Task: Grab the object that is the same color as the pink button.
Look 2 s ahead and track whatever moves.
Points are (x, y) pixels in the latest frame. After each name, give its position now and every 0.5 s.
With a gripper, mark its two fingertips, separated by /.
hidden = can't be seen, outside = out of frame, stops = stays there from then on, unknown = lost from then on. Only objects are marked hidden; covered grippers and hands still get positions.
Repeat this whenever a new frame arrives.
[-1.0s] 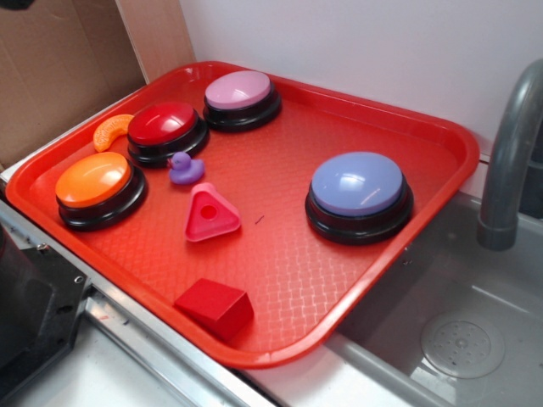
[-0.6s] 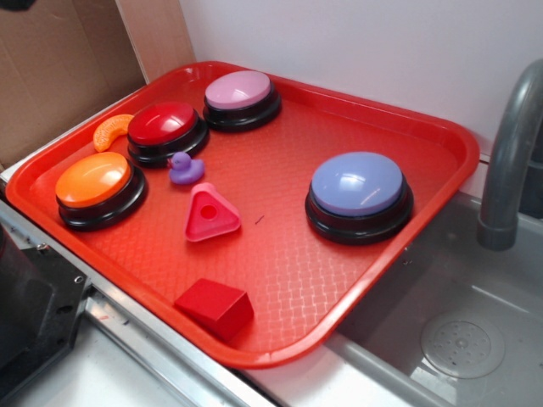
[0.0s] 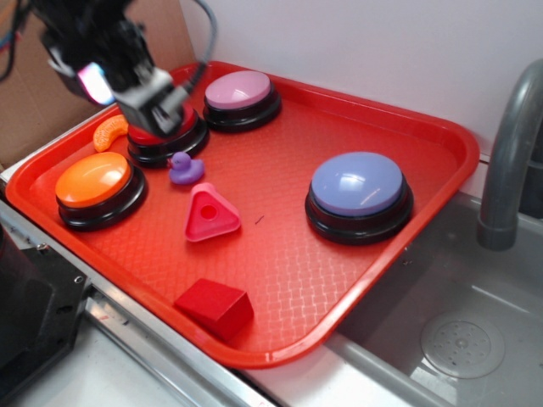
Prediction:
robot's right gripper: (119, 104)/(170, 128) (173, 178)/(228, 202) (185, 209)/(239, 229) (200, 216)/(233, 228) (199, 212)/(223, 220)

